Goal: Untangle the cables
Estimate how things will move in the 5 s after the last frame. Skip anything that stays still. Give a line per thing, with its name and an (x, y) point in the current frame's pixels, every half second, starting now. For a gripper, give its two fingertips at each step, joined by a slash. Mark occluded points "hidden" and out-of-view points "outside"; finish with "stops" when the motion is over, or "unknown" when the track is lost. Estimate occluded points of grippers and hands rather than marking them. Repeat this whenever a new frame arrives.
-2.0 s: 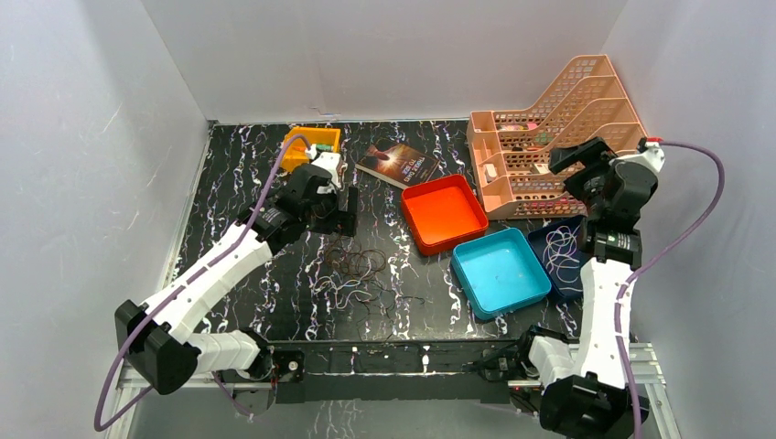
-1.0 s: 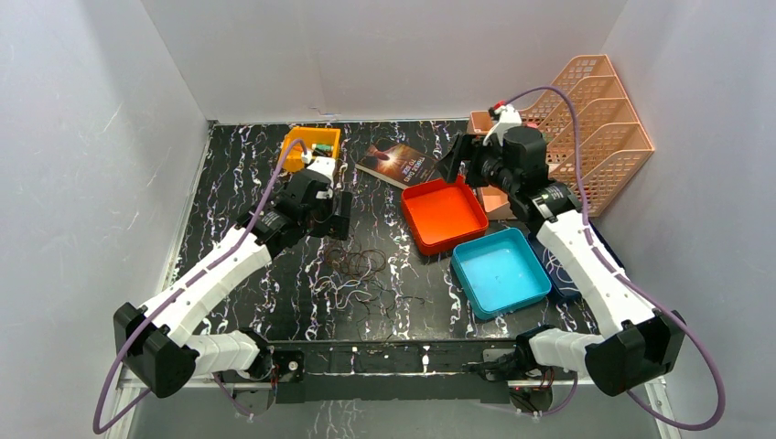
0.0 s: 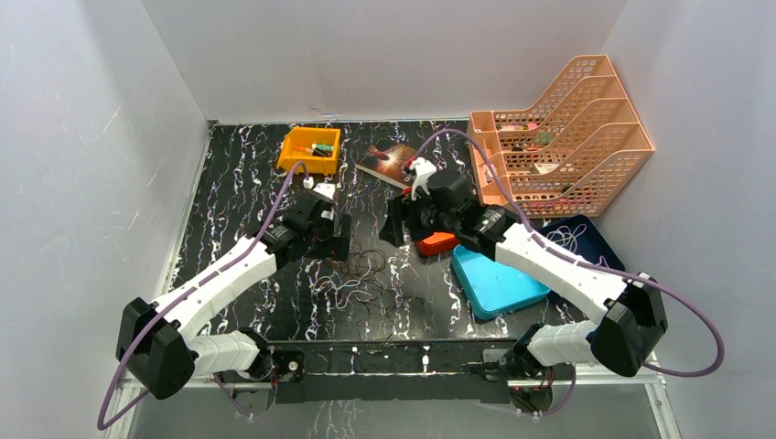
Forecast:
white cable: (346, 291) (346, 291) (346, 291) (346, 291) (346, 290) (348, 281) (334, 239) (311, 197) (304, 139) (318, 149) (338, 172)
thin black cable: (383, 297) (383, 297) (383, 297) (383, 297) (383, 297) (383, 296) (372, 289) (361, 285) (354, 288) (354, 292) (360, 297)
robot's left gripper: (311, 247)/(345, 250) (301, 278)/(329, 269) (328, 282)/(352, 281) (344, 293)/(357, 295) (348, 299)/(352, 299) (352, 273)/(353, 273) (345, 227)/(347, 227) (340, 204)/(342, 204) (322, 169)/(324, 169) (303, 137)/(305, 137) (313, 149)/(316, 150)
robot's right gripper: (380, 235)/(404, 224) (373, 262)/(394, 253) (373, 260)/(395, 252) (375, 260)/(396, 252) (376, 260)/(396, 252) (382, 255)/(406, 246) (378, 237)/(399, 215) (354, 226)/(367, 203) (359, 226)/(359, 226) (362, 253)/(363, 251) (372, 233)/(390, 211)

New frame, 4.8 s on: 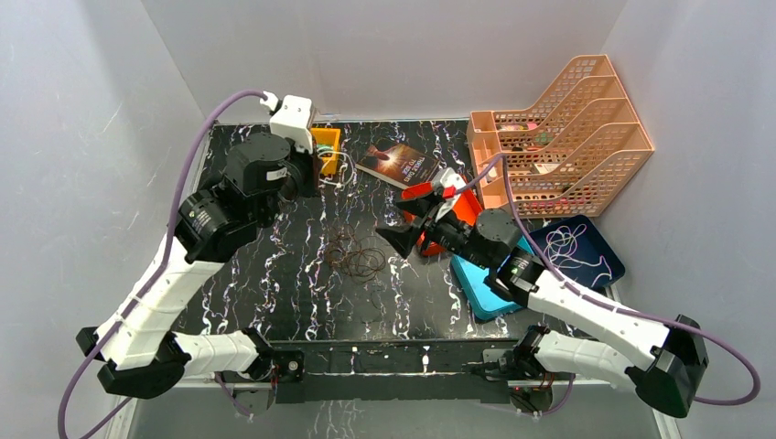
white cable: (333, 167) (347, 180) (283, 173) (288, 178) (291, 181) (291, 184) (291, 185) (297, 188) (311, 191) (331, 195) (343, 194)
robot's left gripper: (320, 160)/(322, 161) (334, 174)/(336, 174) (268, 168)/(270, 167) (279, 174)/(281, 174) (278, 178)/(280, 178) (279, 181)/(281, 180) (280, 181)/(282, 181) (284, 184)/(286, 183) (299, 186)/(301, 186) (328, 190)/(330, 191) (340, 192)/(342, 192)
robot's right gripper: (376, 226)/(395, 203) (353, 200)/(371, 182) (351, 237)/(374, 225) (340, 252)/(365, 236) (341, 262)/(357, 246) (330, 239)/(351, 219) (350, 248)/(373, 225) (363, 256)/(387, 228) (356, 246)/(380, 218) (349, 216)/(371, 188) (353, 176)/(367, 169)

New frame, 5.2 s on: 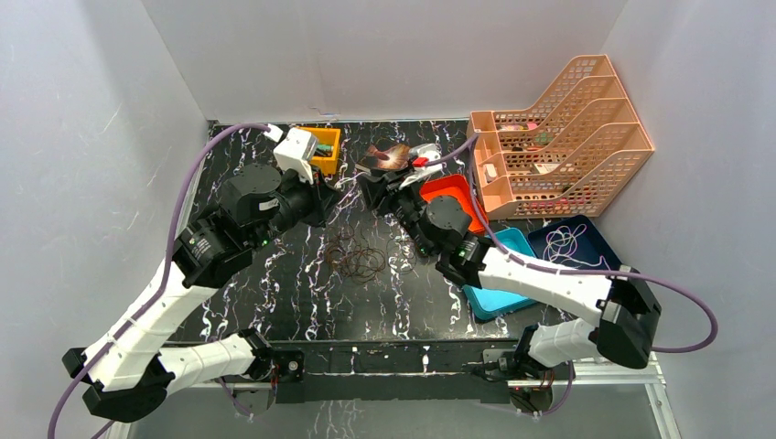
white cable: (344, 192) (342, 195) (332, 190) (347, 193) (356, 198) (363, 201) (382, 190) (398, 174) (401, 174) (406, 174) (409, 174)
robot's left gripper: (342, 192)/(343, 193) (328, 180)/(330, 181) (321, 177)/(323, 177) (341, 183)/(343, 184) (354, 188)/(356, 189) (362, 192)/(364, 192) (371, 187)/(375, 189) (356, 202)/(380, 214) (362, 206)/(386, 217) (367, 205)/(388, 213) (380, 205)/(400, 205)
robot's right gripper: (359, 172)/(372, 167) (411, 168)/(421, 168) (398, 180)/(419, 171) (377, 198)/(386, 173) (368, 191)/(374, 173) (380, 174)/(380, 174) (399, 163)/(399, 163) (421, 138)/(421, 138) stops

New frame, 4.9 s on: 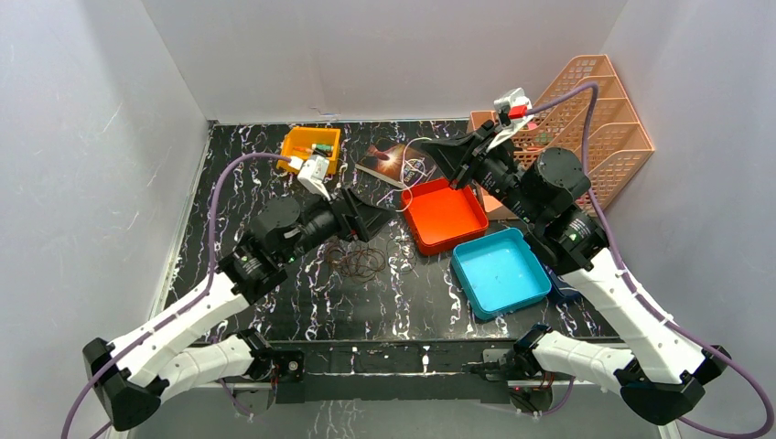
white cable: (409, 173) (411, 177) (419, 176) (452, 167) (433, 171) (419, 175) (417, 177) (419, 177) (416, 175) (442, 182) (468, 189)
robot's left gripper: (374, 207)/(395, 211) (382, 202)/(398, 201) (375, 199)/(377, 199) (347, 206)/(360, 206) (372, 198)/(397, 229) (399, 200)/(411, 239) (402, 195)/(411, 221) (386, 205)/(387, 207) (350, 211)/(351, 212) (363, 209)/(381, 238) (350, 209)/(379, 236)
robot's right gripper: (423, 140)/(423, 140) (419, 144)/(419, 144) (434, 140)/(434, 140) (475, 132)/(475, 132) (448, 138)/(448, 138) (436, 143)/(436, 143) (434, 145)/(434, 145) (455, 140)/(455, 140) (518, 132)/(518, 132) (483, 138)/(483, 138) (524, 135)/(524, 135)

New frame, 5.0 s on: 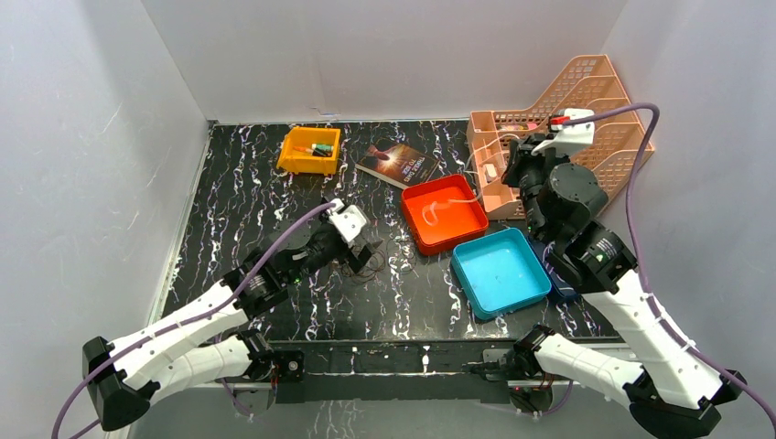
white cable: (468, 189) (501, 189) (509, 182) hidden (624, 200) (627, 204) hidden hidden hidden hidden (565, 249)
robot's left gripper: (357, 209)/(382, 240) (345, 206)/(381, 227) (350, 212)/(384, 232) (362, 212)/(395, 234) (376, 214)/(407, 238) (378, 217)/(408, 240) (378, 218)/(409, 240) (379, 218)/(410, 241) (380, 219)/(410, 241) (378, 221)/(408, 244) (376, 225)/(406, 247)
robot's right gripper: (514, 139)/(514, 139) (560, 131)/(560, 131) (580, 120)/(580, 120) (640, 143)/(640, 143) (652, 164)/(652, 164) (635, 190)/(635, 190) (621, 188)/(621, 188) (600, 205)/(600, 205) (588, 237)/(588, 237) (578, 248)/(578, 248) (574, 256)/(575, 257)

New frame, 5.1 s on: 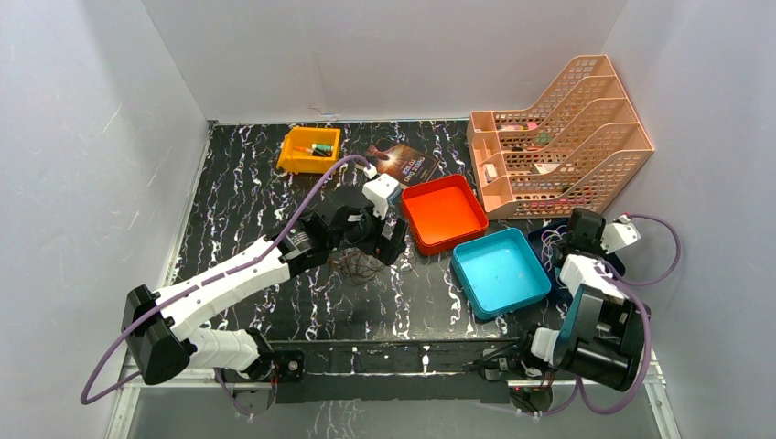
robot's left gripper: (376, 225)/(406, 247) (376, 225)/(406, 246) (377, 226)/(408, 248) (378, 227)/(409, 247) (376, 226)/(408, 246) (374, 225)/(406, 244) (365, 224)/(402, 236) (366, 222)/(401, 236) (343, 216)/(382, 226) (318, 234)/(358, 237) (319, 249)/(354, 250)
robot's right gripper: (577, 245)/(582, 254) (587, 229)/(601, 253) (590, 203)/(608, 227) (558, 210)/(576, 229) (556, 234)/(568, 248) (570, 229)/(584, 247) (588, 185)/(607, 207) (570, 144)/(594, 164) (482, 153)/(510, 161) (420, 184)/(449, 184) (388, 226)/(413, 221)

